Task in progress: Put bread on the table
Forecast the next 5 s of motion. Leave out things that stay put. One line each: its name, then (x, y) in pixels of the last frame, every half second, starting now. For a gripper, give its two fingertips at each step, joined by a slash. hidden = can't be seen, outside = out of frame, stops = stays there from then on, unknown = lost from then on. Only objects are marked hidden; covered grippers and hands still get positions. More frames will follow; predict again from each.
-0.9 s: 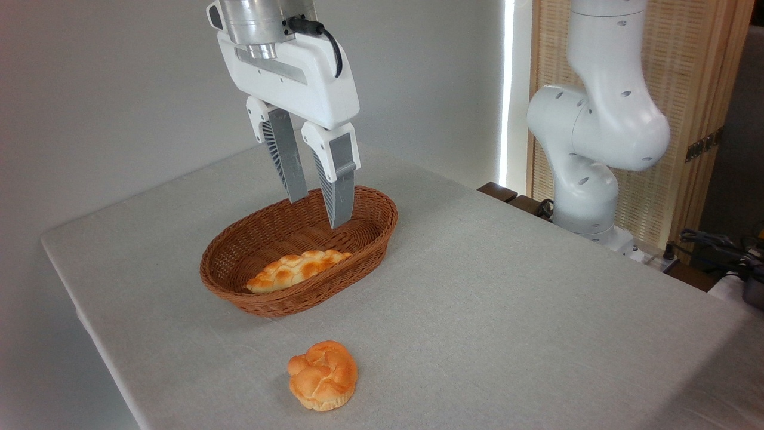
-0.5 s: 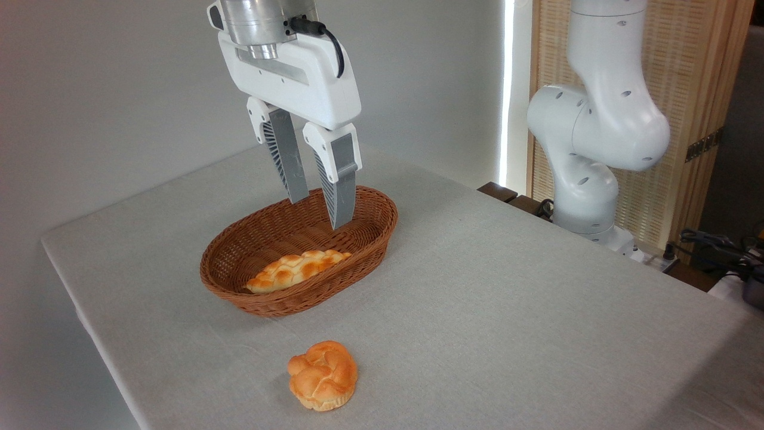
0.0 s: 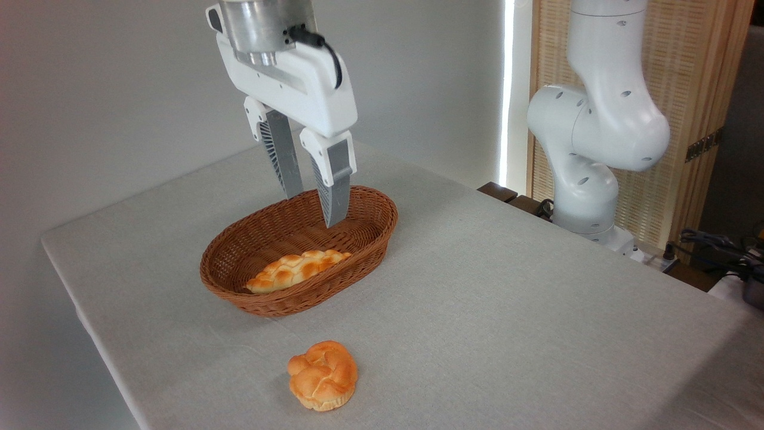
long braided bread: (298, 272) (298, 272) (298, 273) (298, 274) (299, 272) (312, 254) (350, 233) (387, 244) (404, 266) (421, 289) (426, 302)
robot gripper: (294, 197)/(334, 226) (271, 227)/(306, 252) (282, 248)/(315, 271) (289, 260)/(321, 283) (294, 260)/(320, 278) (309, 243)/(328, 255) (341, 221)/(361, 233) (377, 231)/(397, 243) (396, 253)/(418, 266) (414, 275)/(438, 288) (395, 262)/(424, 279)

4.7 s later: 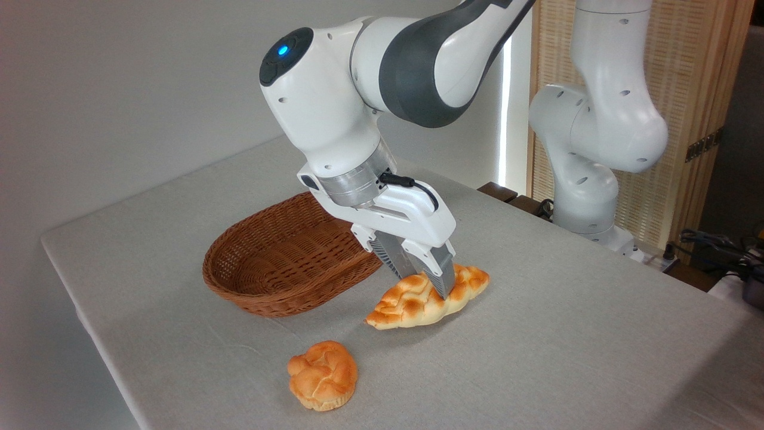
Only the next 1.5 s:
long braided bread: (427, 297) (426, 305) (424, 313) (423, 319)
robot gripper: (421, 284)/(446, 297) (378, 248)/(409, 266) (334, 211)/(371, 235) (300, 182)/(341, 210)

